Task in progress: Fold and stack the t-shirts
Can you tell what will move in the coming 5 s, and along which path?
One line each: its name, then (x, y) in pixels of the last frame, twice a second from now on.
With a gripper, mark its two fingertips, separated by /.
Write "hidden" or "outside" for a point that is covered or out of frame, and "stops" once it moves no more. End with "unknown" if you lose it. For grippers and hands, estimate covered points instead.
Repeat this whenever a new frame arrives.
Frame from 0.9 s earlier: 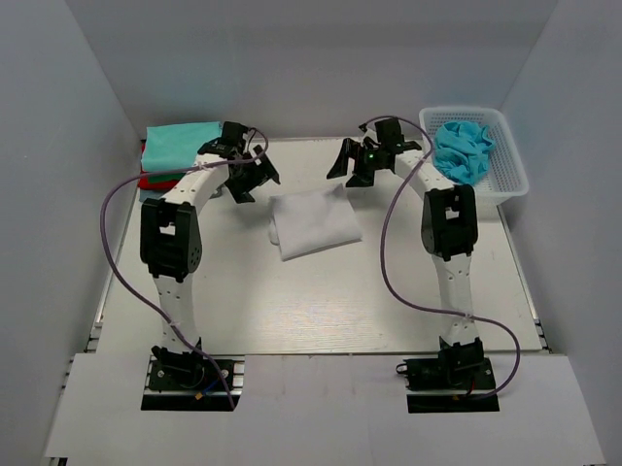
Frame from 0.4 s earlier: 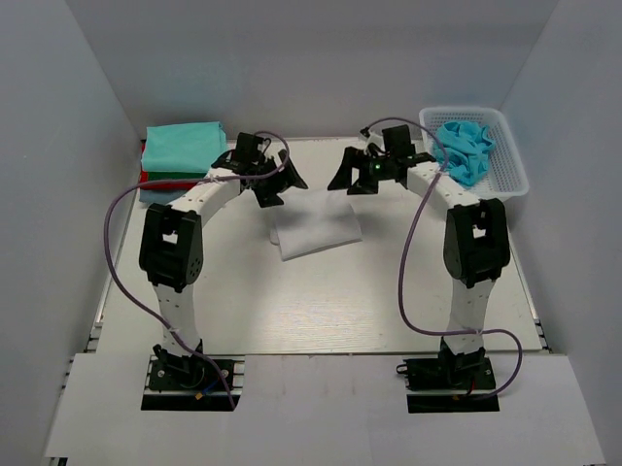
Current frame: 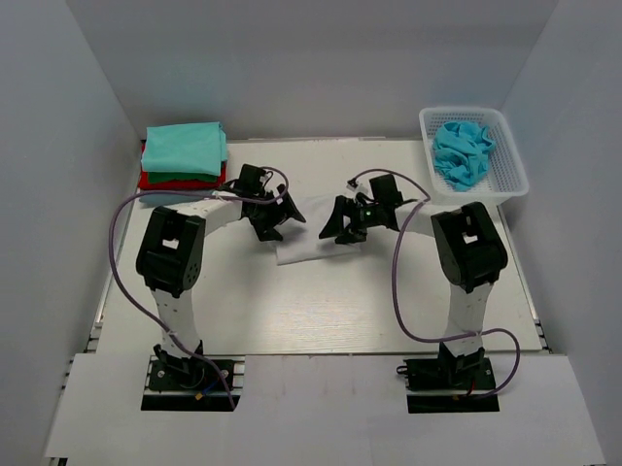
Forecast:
folded white t-shirt: (315, 229) (316, 248) (316, 249) (315, 248) (311, 241) (313, 241) (315, 239) (317, 240) (333, 238) (330, 230) (298, 187)
robot's left gripper: (282, 237)/(303, 221) (269, 219)/(293, 207) (277, 226)/(289, 222) (283, 218)/(283, 218) (274, 210)/(274, 210) (263, 223)/(285, 214) (261, 224)/(287, 212) (274, 241)/(297, 231) (299, 238)/(299, 238) (305, 214)/(305, 214) (292, 160)/(292, 160)
robot's right gripper: (320, 238)/(336, 243) (323, 240)/(343, 242) (343, 216)/(363, 221) (350, 215)/(350, 215) (346, 206)/(346, 206) (338, 204)/(344, 206) (336, 191)/(360, 196) (343, 205)/(368, 211) (354, 215)/(379, 222) (368, 213)/(394, 220) (370, 207)/(396, 214)

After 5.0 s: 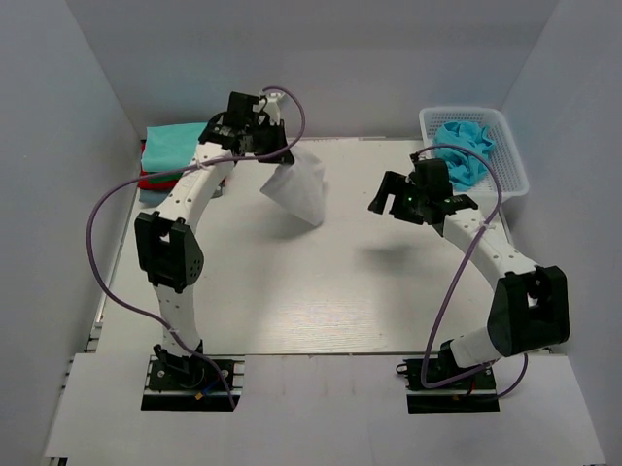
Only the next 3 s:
folded white t-shirt: (296, 185) (253, 173) (224, 147) (200, 129) (184, 132) (181, 142) (179, 145)
robot's left gripper: (292, 160)/(292, 160) (248, 148)/(248, 148) (214, 129)/(214, 129) (180, 107)/(180, 107) (158, 112)/(158, 112) (127, 121)/(158, 122) (138, 119)/(167, 112)
robot's right gripper: (370, 207)/(396, 214) (368, 202)/(393, 209) (362, 195)/(386, 203) (362, 185)/(386, 193) (359, 183)/(382, 193) stops

